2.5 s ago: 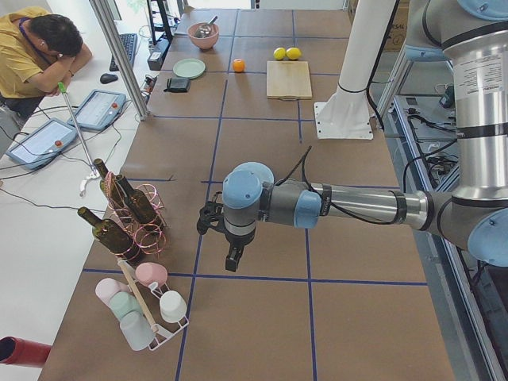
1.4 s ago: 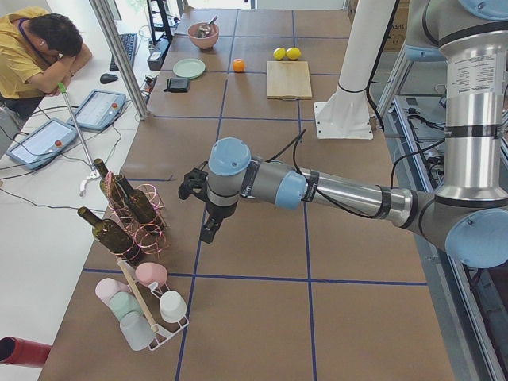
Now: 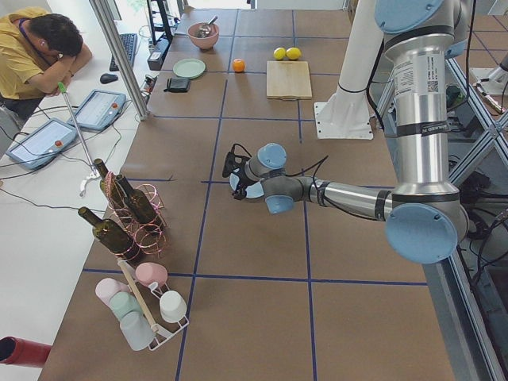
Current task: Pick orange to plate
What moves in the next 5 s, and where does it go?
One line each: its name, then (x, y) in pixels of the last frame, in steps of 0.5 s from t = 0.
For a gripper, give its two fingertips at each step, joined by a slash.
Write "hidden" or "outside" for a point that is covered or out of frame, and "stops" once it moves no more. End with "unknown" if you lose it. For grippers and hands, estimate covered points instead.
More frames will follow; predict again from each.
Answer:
light blue plate: (251, 180) (250, 180) (250, 179) (248, 171) (242, 157) (229, 130) (228, 120) (232, 118) (235, 117) stops
robot's left gripper: (232, 194)/(238, 174) (243, 199)/(244, 188) (247, 200)/(248, 191) (247, 195)/(247, 195) (243, 175)/(243, 175) (227, 142)/(227, 141) (227, 132)/(227, 132) (231, 128)/(231, 128) (235, 127)/(235, 127) (230, 130)/(234, 117) (202, 144)/(215, 132)

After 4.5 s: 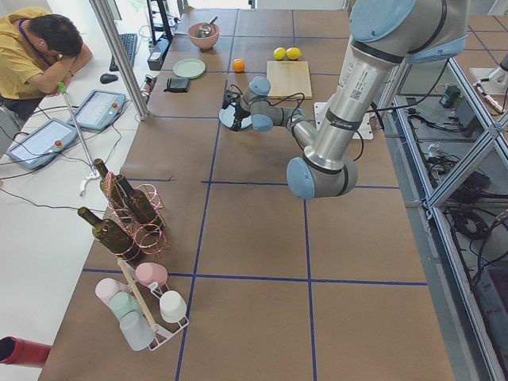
orange: (238, 65) (238, 65) (238, 65) (238, 65) (238, 65) (238, 65) (238, 65) (238, 65) (238, 66) (236, 71) (231, 85)
robot's left gripper: (230, 130)/(234, 117) (202, 144)/(215, 132) (166, 191)/(187, 177) (201, 264)/(218, 240) (223, 286)/(236, 258) (225, 288)/(237, 260) stops
robot's right gripper: (251, 9)/(247, 3) (250, 8)/(246, 2) (250, 8)/(246, 2) (249, 8)/(244, 2) (247, 13)/(242, 8) (241, 41)/(237, 34) (240, 63)/(237, 55) (241, 70)/(238, 61) (242, 74)/(239, 65) (238, 76)/(235, 69) (232, 89)/(230, 81)

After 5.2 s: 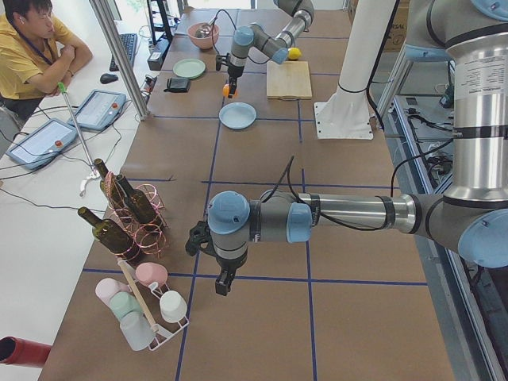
orange: (229, 90) (232, 103) (233, 110) (235, 111) stops
robot's right gripper: (231, 98)/(230, 90) (233, 118)/(233, 108) (236, 121)/(237, 111) (236, 121)/(236, 109) (226, 94)/(226, 83) (225, 44)/(221, 35) (235, 17)/(230, 8) (255, 12)/(252, 4) (263, 14)/(261, 6) stops

